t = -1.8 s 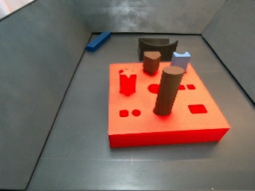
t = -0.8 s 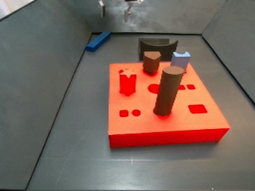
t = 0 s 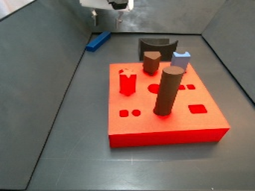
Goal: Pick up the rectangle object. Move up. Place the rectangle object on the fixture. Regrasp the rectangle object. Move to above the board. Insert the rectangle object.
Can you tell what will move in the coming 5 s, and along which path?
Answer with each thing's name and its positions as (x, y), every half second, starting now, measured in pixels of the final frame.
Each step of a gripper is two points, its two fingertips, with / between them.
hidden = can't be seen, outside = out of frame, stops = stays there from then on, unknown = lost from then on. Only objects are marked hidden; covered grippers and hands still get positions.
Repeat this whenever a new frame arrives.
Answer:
blue rectangular block: (98, 41) (98, 41) (98, 41) (98, 41) (98, 41) (98, 41) (98, 41) (98, 42) (98, 42) (98, 41) (98, 36)
gripper: (117, 29)/(99, 27) (116, 32)/(97, 29) (115, 34)/(97, 31) (116, 36)/(99, 33) (116, 38)/(99, 35) (116, 40)/(99, 37) (114, 42)/(96, 39) (108, 41)/(100, 40) (108, 41)/(100, 40) (107, 42)/(99, 40) (107, 35)/(99, 34)

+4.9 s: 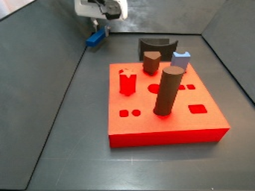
blue rectangular block: (98, 37) (97, 31) (97, 25) (97, 19) (95, 11) hidden hidden (118, 1) (127, 3) (138, 2) hidden
gripper: (107, 36)/(99, 35) (107, 31)/(99, 30) (107, 25)/(99, 24) (107, 19)/(99, 19) (107, 11)/(98, 11) (105, 1)/(96, 1) outside outside outside (144, 0)/(132, 2) (150, 2)/(138, 2)

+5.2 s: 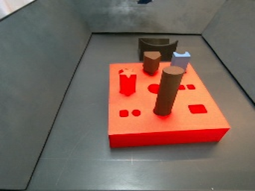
blue rectangular block: hidden hidden hidden (159, 18) (159, 34) (158, 42) stops
gripper: (152, 2)/(140, 2) (160, 2)/(148, 2) (164, 5)/(153, 5) (162, 27)/(151, 27) (162, 43)/(152, 43) (169, 45)/(147, 45) (172, 31)/(149, 31) (177, 14)/(151, 14) outside outside outside

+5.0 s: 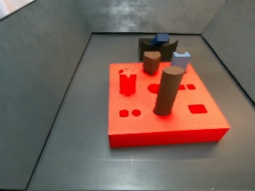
blue rectangular block: (158, 42) (158, 42) (158, 42) (158, 42) (158, 42) (158, 42) (158, 40) (159, 35) hidden hidden hidden
gripper: outside outside outside outside outside (176, 22)/(149, 22) (173, 40)/(148, 40) (169, 29)/(157, 30) (174, 5)/(162, 7) outside outside

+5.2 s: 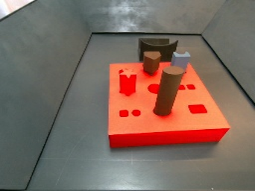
blue rectangular block: hidden hidden hidden hidden (149, 4) (170, 16) (189, 28) (202, 34) (216, 43) (222, 58) (220, 69)
gripper: outside outside outside outside outside outside (208, 4)/(183, 3) (221, 11)/(196, 11) (233, 22)/(209, 23) (241, 44)/(217, 46) (236, 55)/(213, 57)

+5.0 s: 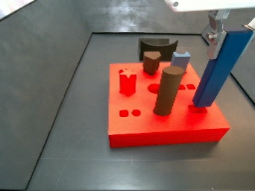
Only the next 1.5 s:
blue rectangular block: (220, 69) (215, 76) (213, 81) (209, 94)
gripper: (236, 55)/(213, 57) (230, 62)/(208, 64) (228, 67)/(206, 69) (222, 83)/(202, 85)

